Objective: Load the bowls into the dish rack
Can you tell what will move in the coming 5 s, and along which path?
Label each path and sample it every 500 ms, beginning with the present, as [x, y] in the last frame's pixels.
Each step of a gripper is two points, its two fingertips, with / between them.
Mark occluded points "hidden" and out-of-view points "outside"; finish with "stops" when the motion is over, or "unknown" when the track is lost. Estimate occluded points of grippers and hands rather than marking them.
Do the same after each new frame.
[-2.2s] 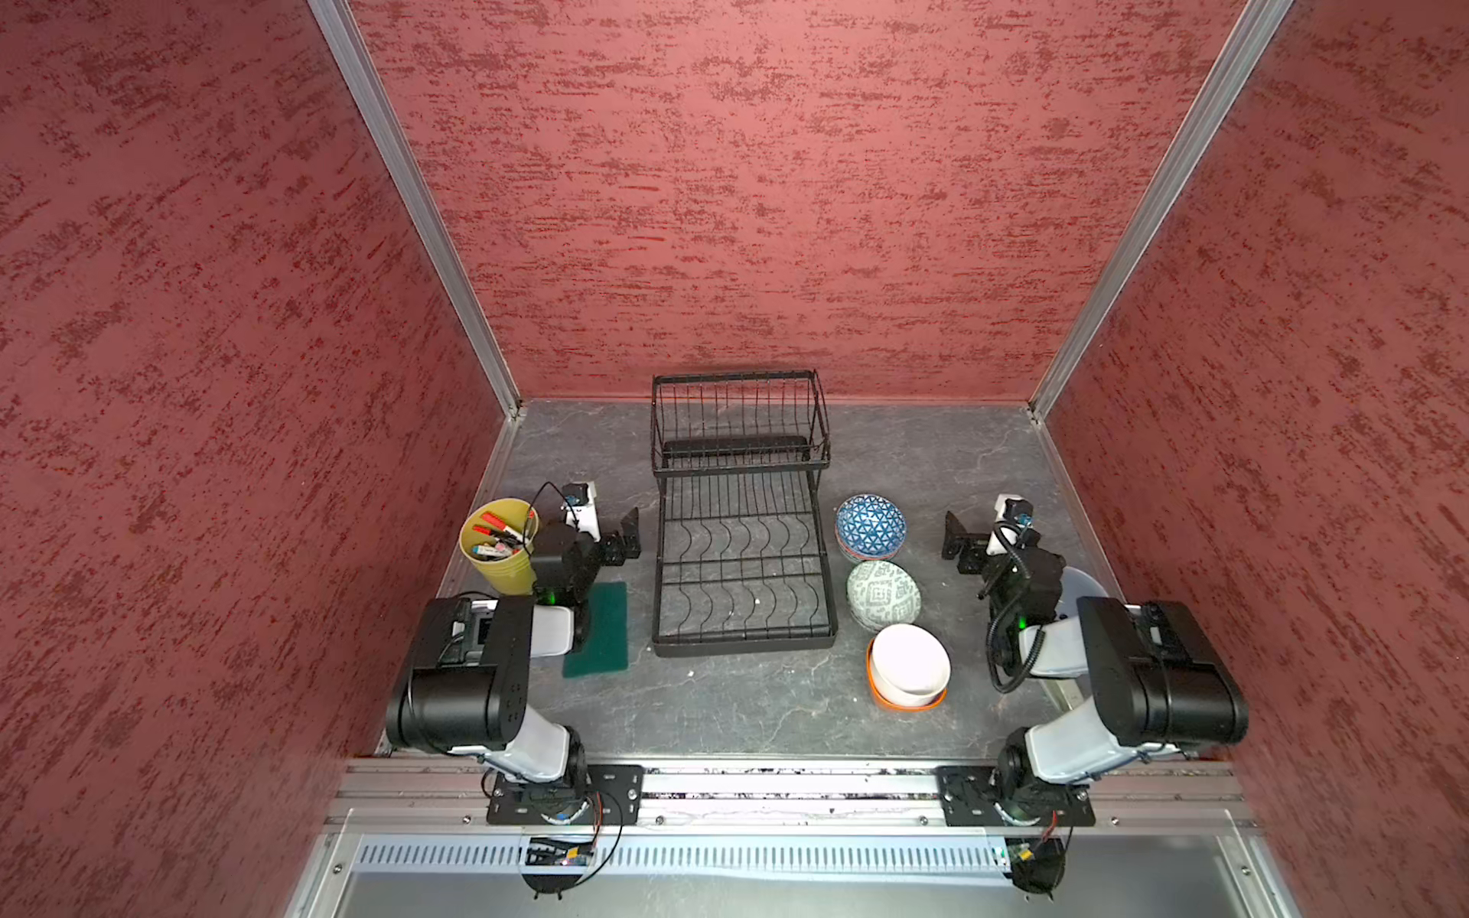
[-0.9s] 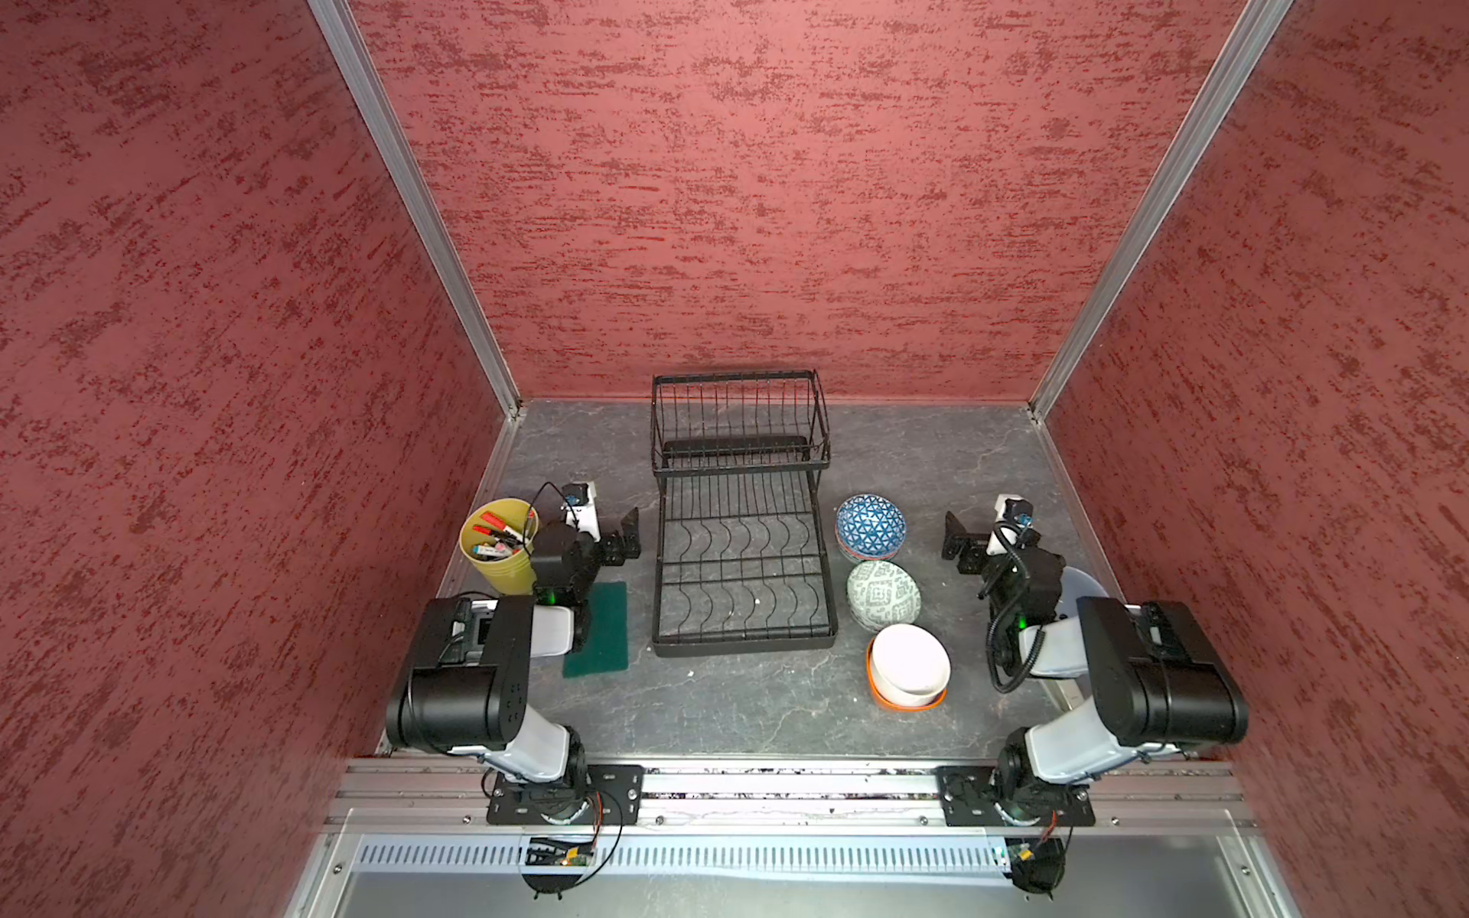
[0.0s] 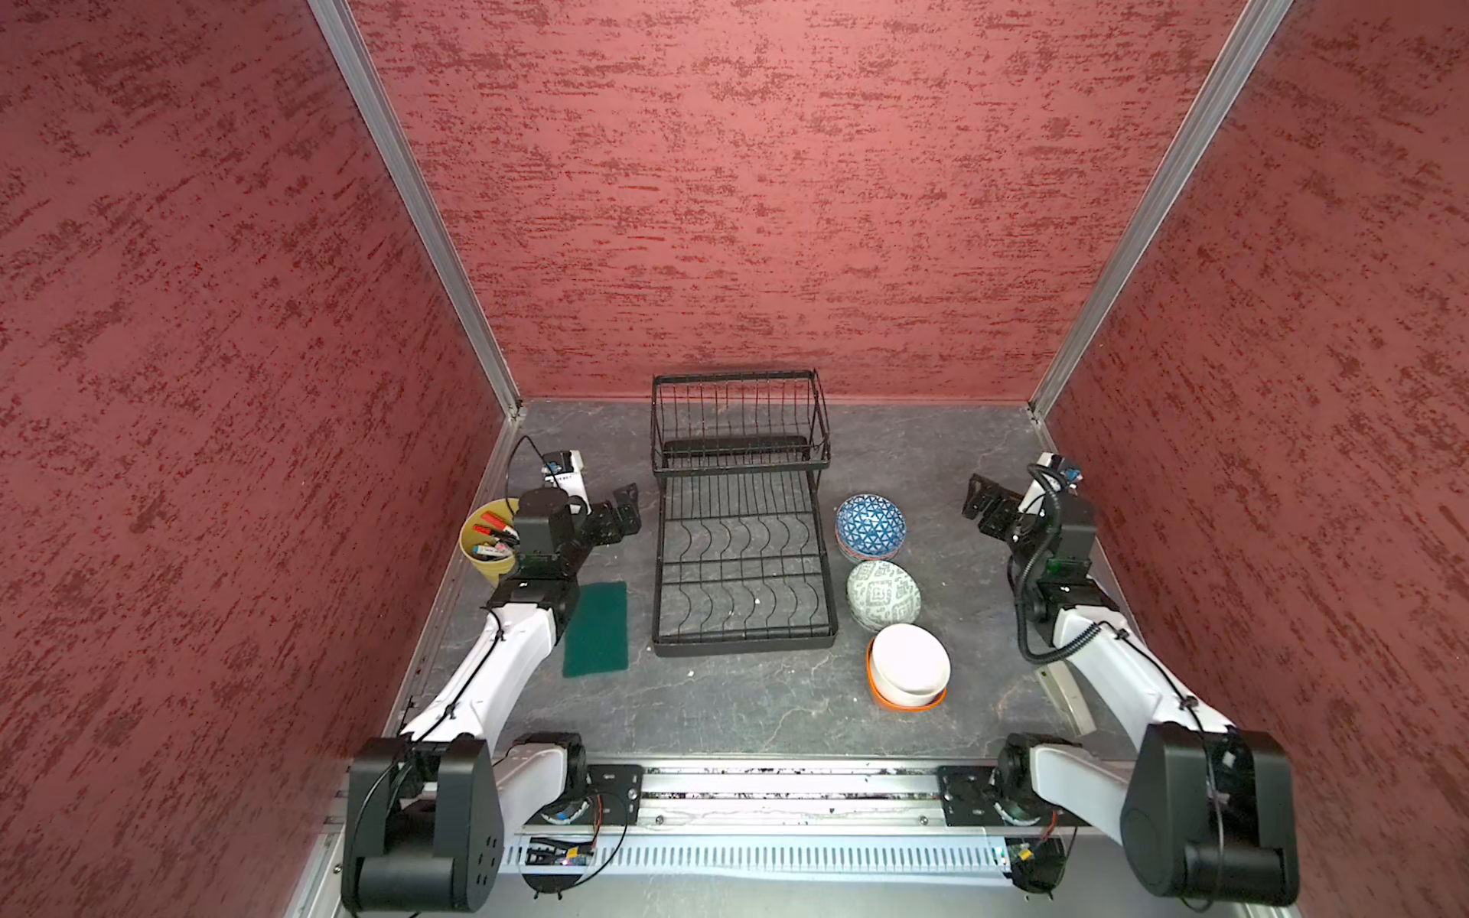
robot's left gripper: [583, 497]/[635, 488] [643, 534]/[696, 533] [713, 553]/[765, 559] [797, 587]/[853, 606] [843, 630]/[902, 653] [852, 642]/[896, 661] [864, 646]/[890, 657] [870, 651]/[882, 656] [874, 650]/[877, 651] [880, 639]/[883, 640] [884, 625]/[887, 626]
robot's right gripper: [974, 477]/[1024, 496] [944, 499]/[990, 521] [920, 535]/[968, 555] [923, 551]/[973, 572] [943, 550]/[995, 574] [959, 548]/[1011, 572] stops

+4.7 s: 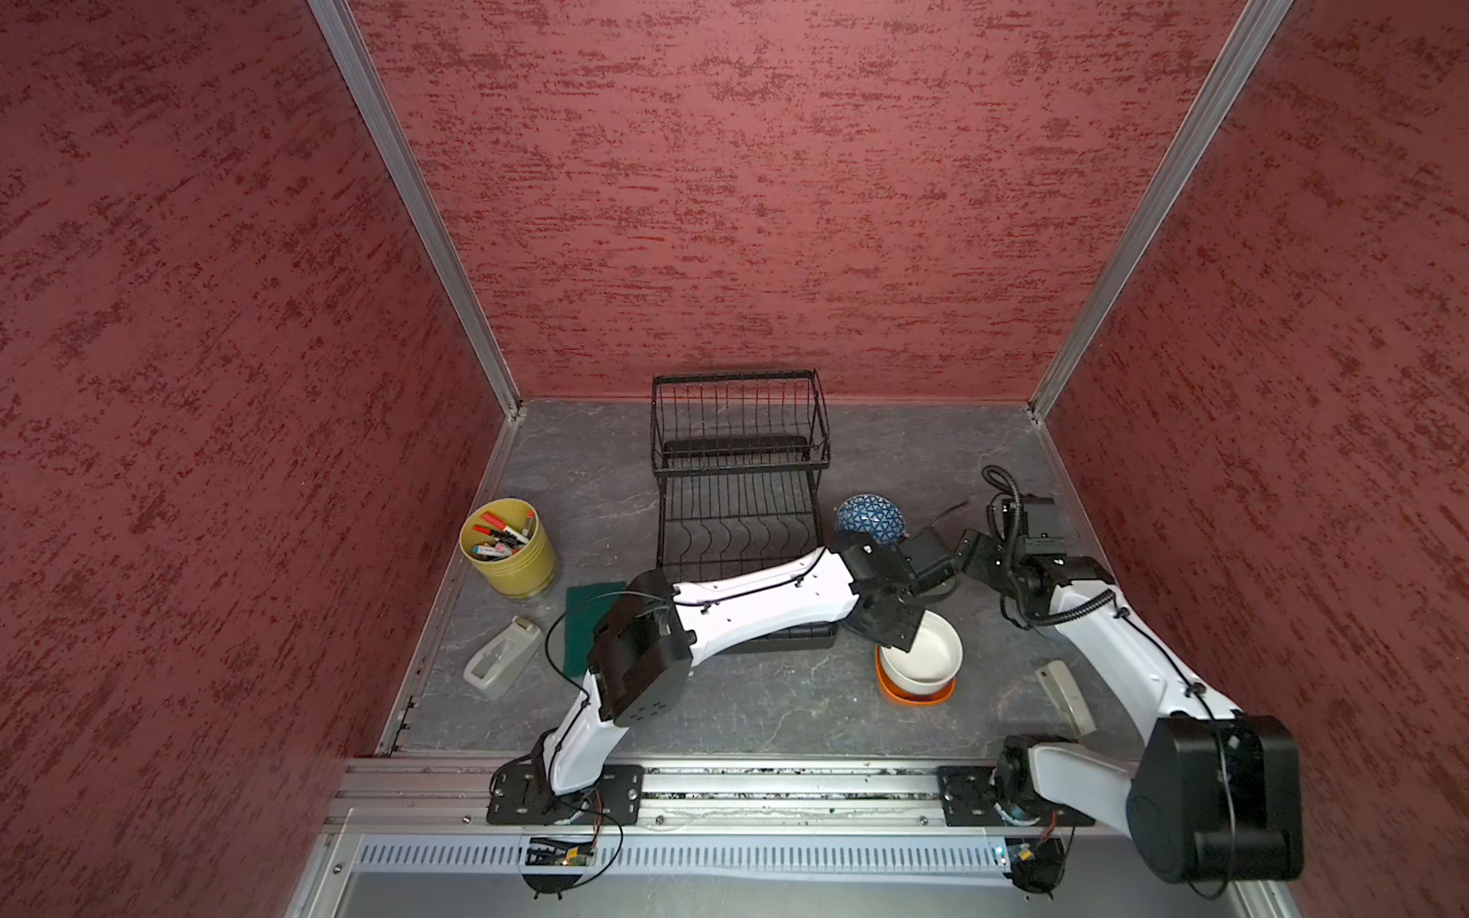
white bowl: [920, 649] [893, 622] [856, 595] [822, 574] [790, 553] [777, 555] stops
robot's left gripper: [886, 630]/[889, 631] [874, 619]/[877, 620] [823, 590]/[826, 591] [786, 575]/[788, 575] [760, 561]/[762, 560] [748, 566]/[750, 565] [746, 564]/[747, 563] [745, 564]/[747, 563] [740, 565]/[748, 561] [728, 565]/[752, 552] [675, 569]/[723, 549]
robot's right gripper: [958, 551]/[1008, 575] [953, 550]/[1003, 573] [945, 535]/[991, 558] [911, 523]/[951, 539] [855, 526]/[886, 534] [793, 550]/[820, 551] [778, 550]/[799, 551] [775, 549]/[791, 550] [773, 551]/[789, 552] [777, 551]/[797, 552] [771, 541]/[795, 534]

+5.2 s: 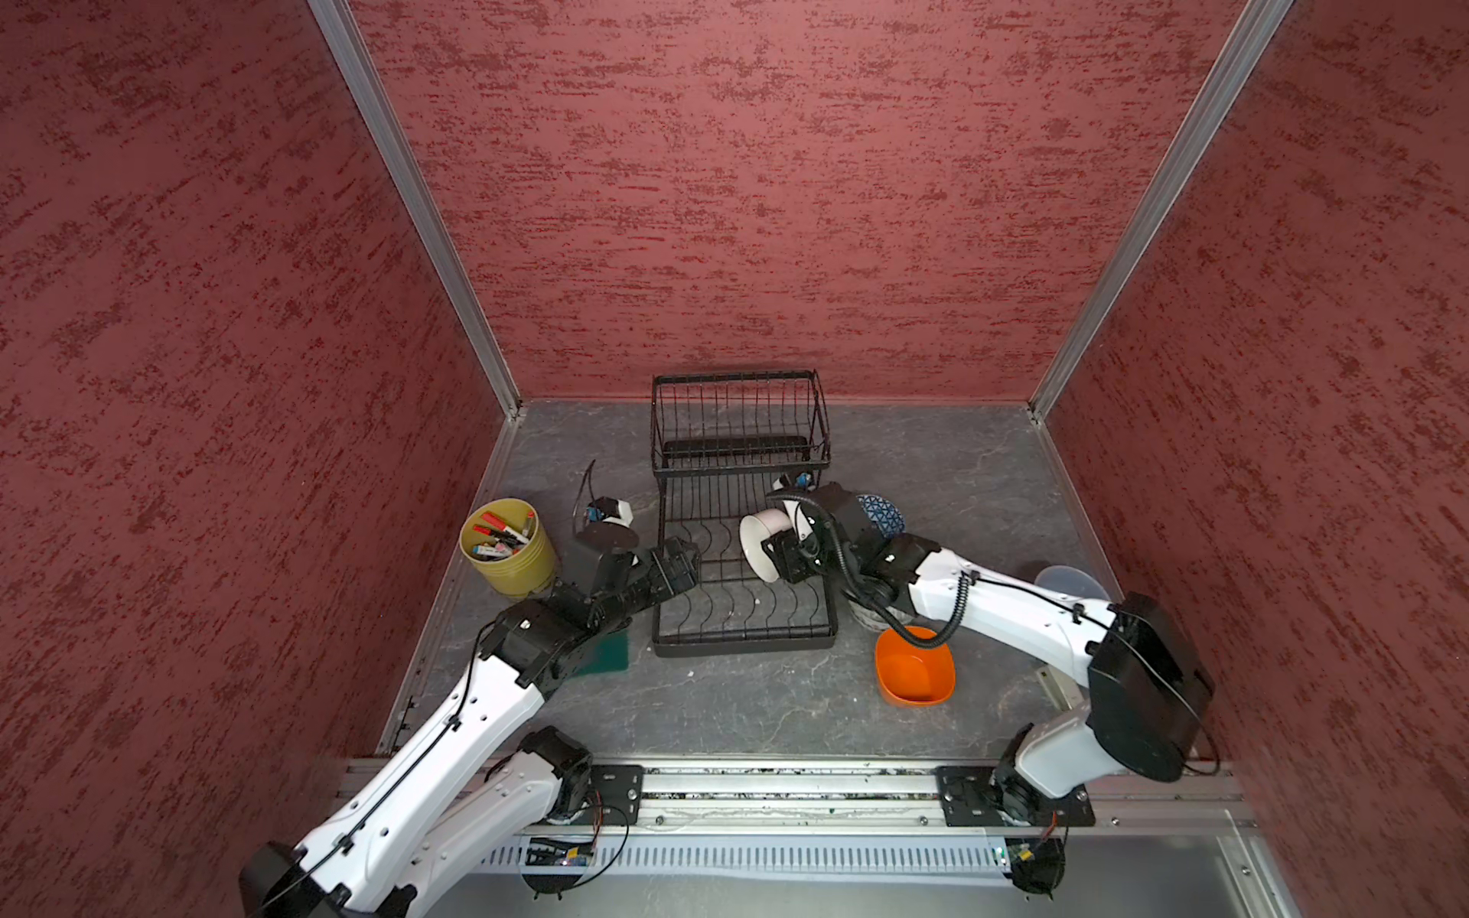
white bowl: [769, 544] [764, 537] hidden [762, 503] [762, 497] [768, 485] stops
robot's left gripper: [645, 572]/[696, 550] [611, 586]/[659, 556] stops
robot's right gripper: [763, 546]/[788, 534] [758, 538]/[781, 520] [754, 520]/[774, 499] [755, 509]/[772, 489] [756, 510]/[766, 489] [764, 496]/[773, 476] [766, 487]/[775, 467] [766, 486]/[777, 467] [763, 498]/[782, 466] [760, 502]/[787, 467] [750, 509]/[783, 475]

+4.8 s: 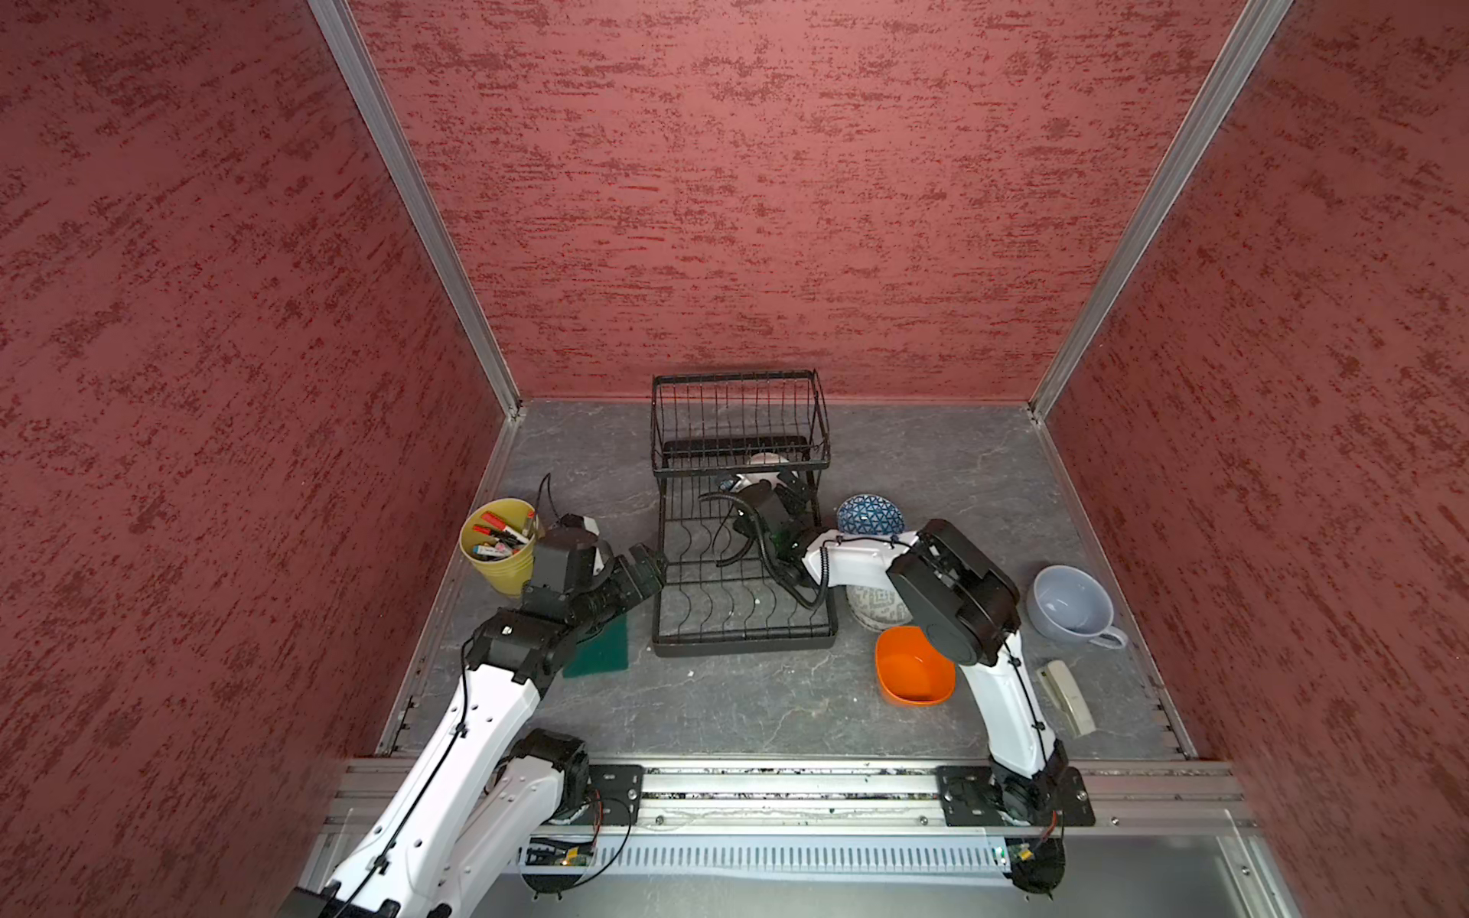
robot's left gripper: [620, 589]/[665, 560] [620, 589]/[665, 560] [620, 589]/[665, 560] [621, 591]/[667, 561] [621, 588]/[668, 559] [624, 587]/[671, 560] [650, 581]/[702, 563] [722, 584]/[780, 584] [808, 610]/[868, 628] [843, 643]/[903, 671] [849, 655]/[894, 678]
robot's right gripper: [755, 505]/[787, 472] [746, 510]/[780, 477] [743, 507]/[782, 476] [751, 525]/[793, 495] [751, 537]/[793, 505] [754, 548]/[797, 517] [781, 546]/[831, 527] [857, 511]/[907, 517] [912, 511]/[960, 527] [932, 520]/[977, 539] [938, 532]/[982, 551]

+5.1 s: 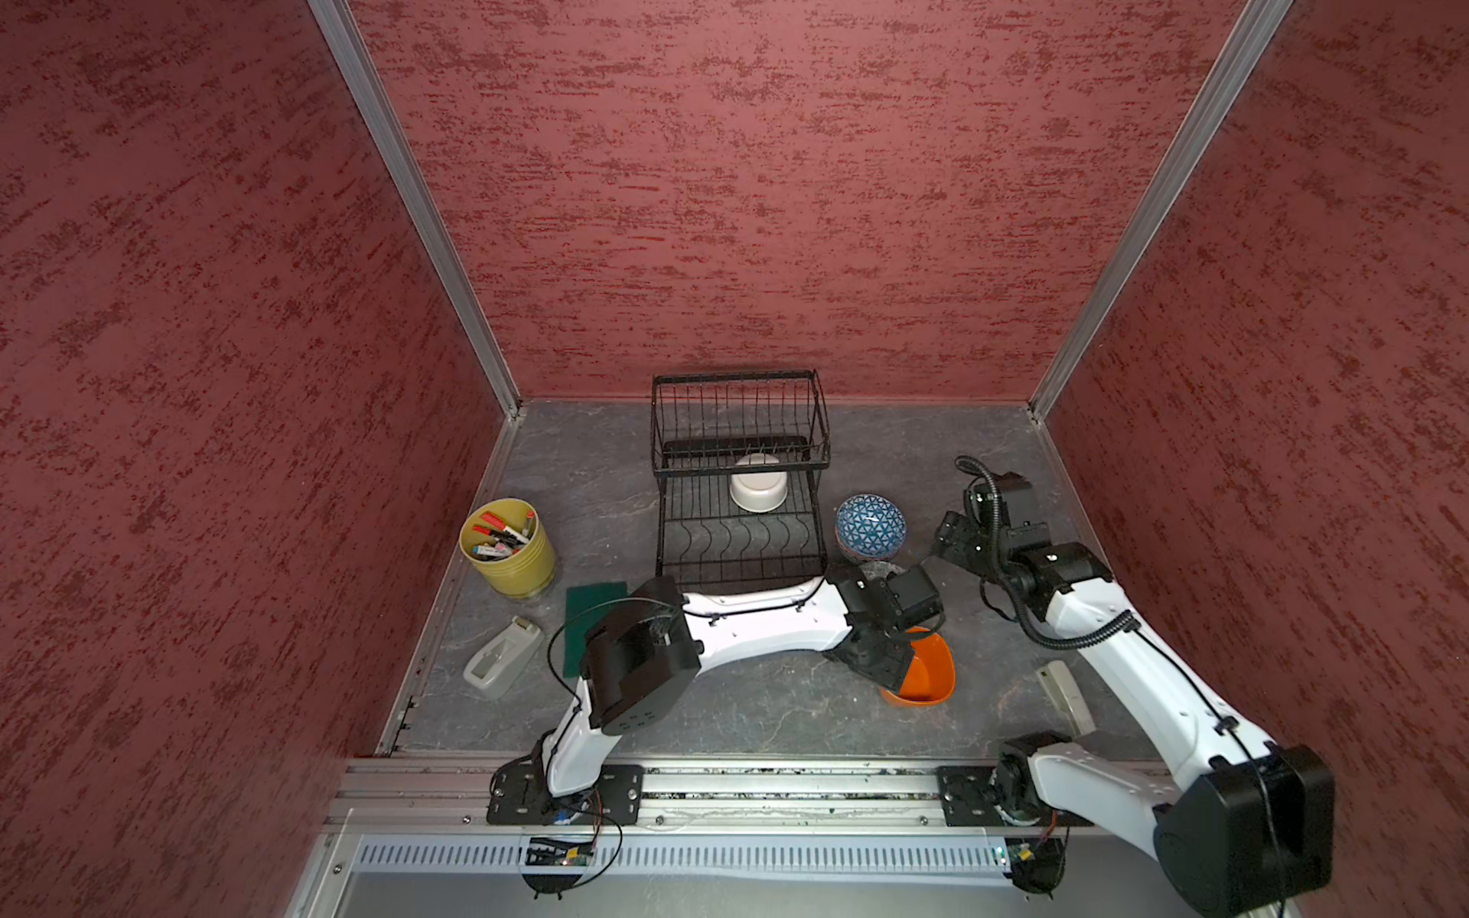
orange bowl: [914, 666] [911, 668] [907, 685] [900, 686] [896, 648] [815, 596] [771, 578] [763, 575] [756, 572] [750, 569] [745, 567]
robot's left gripper: [854, 656]/[894, 677] [865, 665]/[885, 675] [872, 668]/[874, 670] [867, 665]/[868, 666] [864, 624]/[866, 625] [776, 591]/[777, 591] [741, 584]/[742, 584] [736, 585]/[737, 584] [734, 576]/[735, 576] stops
robot's right gripper: [938, 532]/[981, 551] [936, 536]/[979, 554] [935, 535]/[977, 553] [931, 534]/[972, 551] [914, 530]/[956, 542] [892, 516]/[928, 524] [829, 531]/[862, 532] [781, 559]/[814, 556] [764, 559]/[794, 555] [756, 568]/[782, 563] [751, 570]/[775, 564]

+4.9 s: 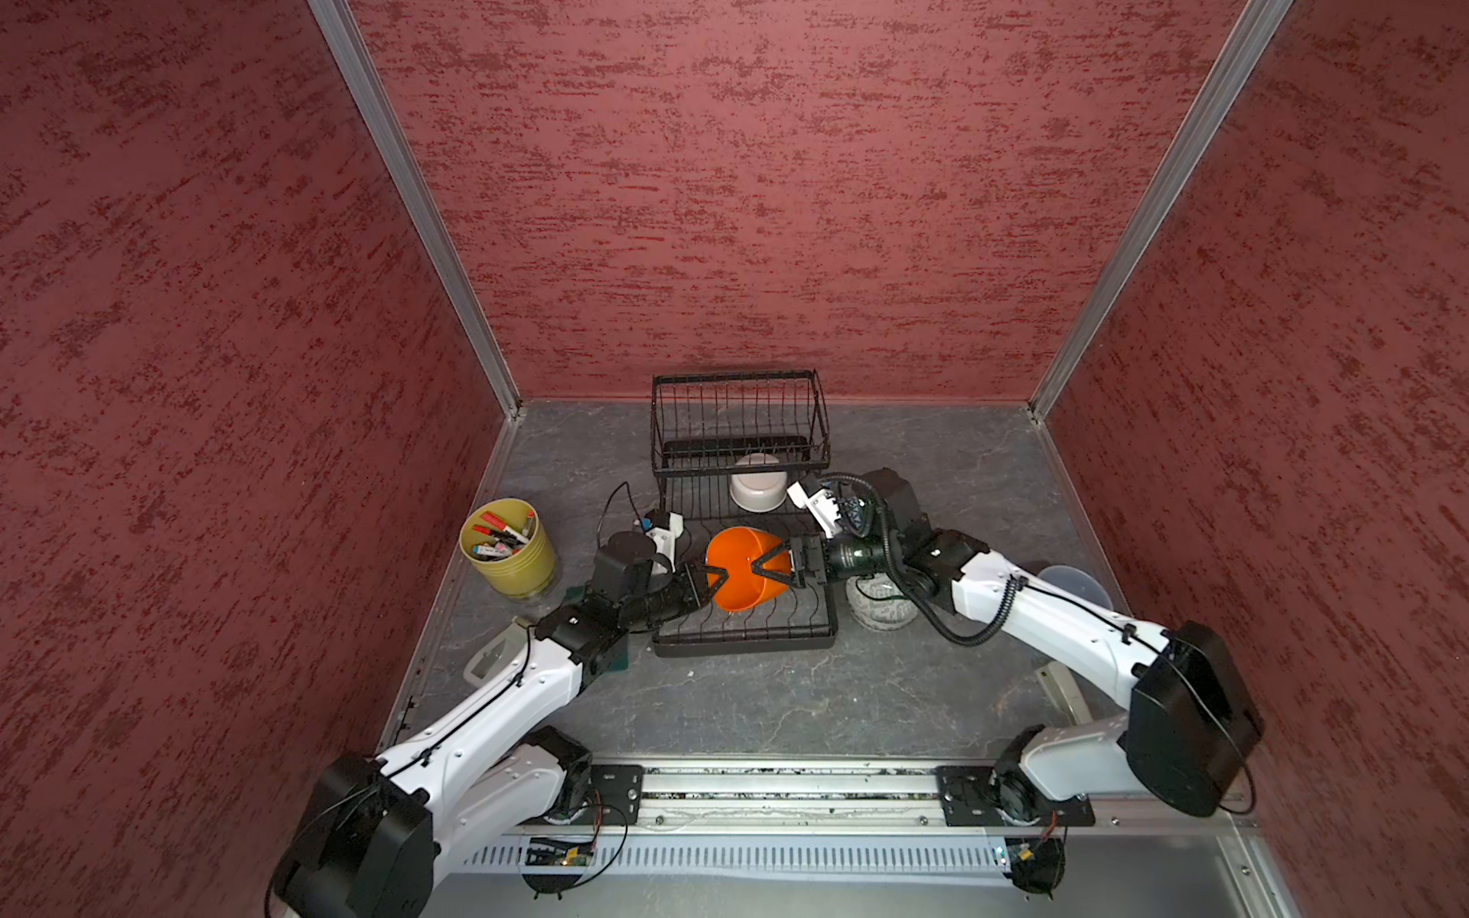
orange bowl: [746, 567] [740, 570] [735, 572] [737, 576] [737, 573] [737, 570] [744, 566] [750, 555] [743, 540] [731, 525] [723, 516]
robot's left gripper: [725, 575]/[726, 574] [721, 575]/[730, 572] [717, 579]/[719, 579] [721, 580]/[723, 580] [720, 576]/[725, 574] [717, 575]/[733, 568] [711, 575]/[740, 563] [692, 574]/[732, 560] [636, 571]/[682, 552] [613, 578]/[659, 555] [611, 583]/[656, 558]
robot's right gripper: [752, 570]/[777, 565] [750, 569]/[772, 564] [745, 571]/[768, 565] [742, 575]/[765, 568] [740, 573]/[761, 568] [740, 572]/[762, 567] [746, 568]/[772, 562] [750, 557]/[782, 548] [738, 556]/[772, 534] [725, 557]/[754, 523] [715, 542]/[740, 505]

